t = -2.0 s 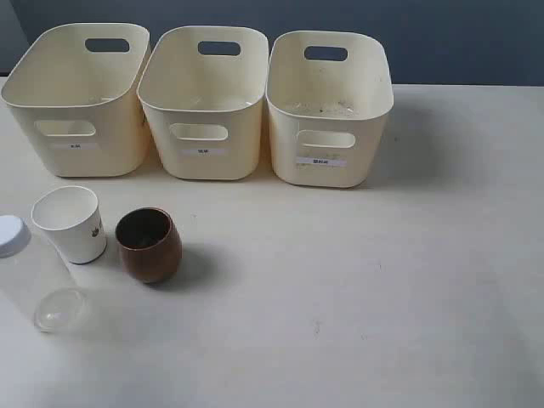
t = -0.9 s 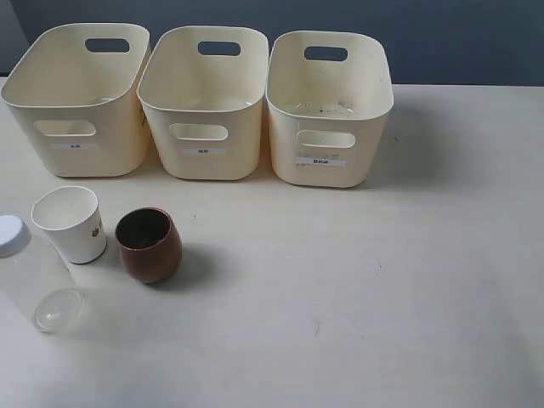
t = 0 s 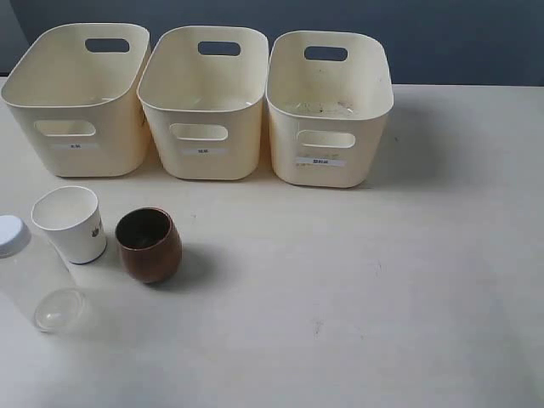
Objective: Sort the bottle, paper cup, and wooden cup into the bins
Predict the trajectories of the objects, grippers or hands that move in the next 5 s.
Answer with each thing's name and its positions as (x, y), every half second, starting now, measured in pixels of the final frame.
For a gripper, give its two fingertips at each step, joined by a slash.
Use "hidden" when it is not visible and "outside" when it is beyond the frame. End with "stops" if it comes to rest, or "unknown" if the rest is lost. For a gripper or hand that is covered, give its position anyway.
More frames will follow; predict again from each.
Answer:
clear plastic bottle with white cap: (36, 275) (36, 275) (36, 275) (36, 275) (36, 275) (36, 275) (36, 275) (36, 275) (36, 275) (36, 271) (26, 254)
black robot gripper: outside outside outside (113, 125)/(120, 110) (78, 155)/(92, 123) (20, 206)/(46, 146) (24, 222)/(48, 166) (0, 253)/(0, 187) (0, 267)/(0, 200) (0, 253)/(0, 211) (0, 232)/(0, 193)

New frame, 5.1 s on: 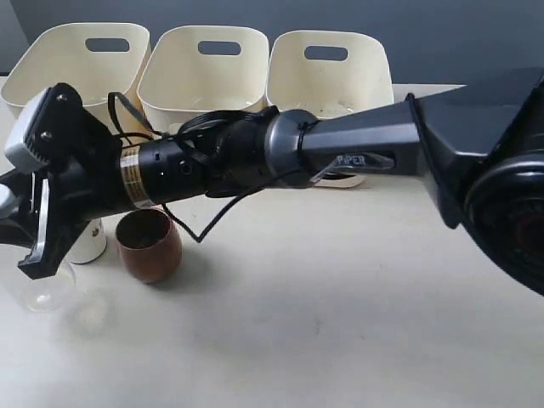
clear plastic bottle with white cap: (24, 250) (75, 88) (236, 33) (329, 21) (328, 60) (325, 93) (321, 99) stops
black robot gripper: (0, 228)/(0, 189) (37, 42)/(38, 19) (209, 0)/(217, 0) (316, 5)/(320, 4) (315, 33)/(315, 24) (311, 62)/(312, 51) (306, 64)/(307, 52) (261, 29)/(262, 19) (176, 87)/(184, 63) (91, 188)/(107, 144) (45, 234)/(64, 187)

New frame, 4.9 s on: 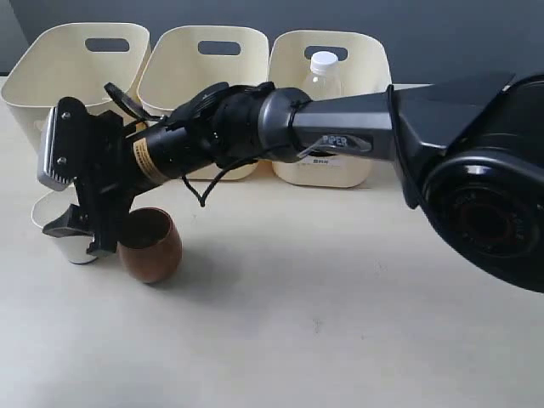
white paper cup: (71, 224) (69, 227) (53, 175) (113, 42) (229, 55) (230, 85) (208, 114) (208, 114) hidden (208, 114) (208, 114)
brown wooden cup: (149, 245) (149, 245) (154, 233) (156, 230) (156, 230) (156, 230) (156, 230) (156, 230) (156, 230) (156, 230) (151, 217)
black robot gripper: (43, 230)/(64, 181) (52, 251)/(67, 211) (35, 188)/(46, 160) (93, 43)/(106, 23) (209, 59)/(219, 41) (209, 88)/(218, 71) (203, 88)/(215, 72) (144, 27)/(159, 3) (124, 170)/(135, 136) (114, 236)/(123, 197) (136, 234)/(139, 200)

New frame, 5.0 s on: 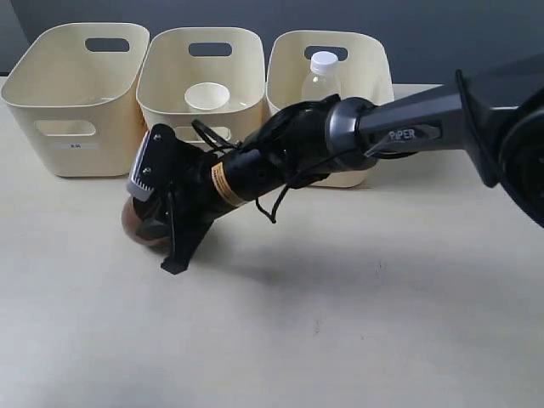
brown wooden cup: (151, 217) (78, 82) (92, 51) (93, 49) (97, 101) (82, 121) (93, 122) (104, 124) stops
black robot gripper: (136, 234)/(139, 200) (66, 105)/(72, 65) (78, 68)/(86, 34) (78, 62)/(88, 31) (75, 64)/(86, 42) (71, 57)/(80, 43) (121, 48)/(129, 35) (170, 38)/(178, 27) outside outside outside

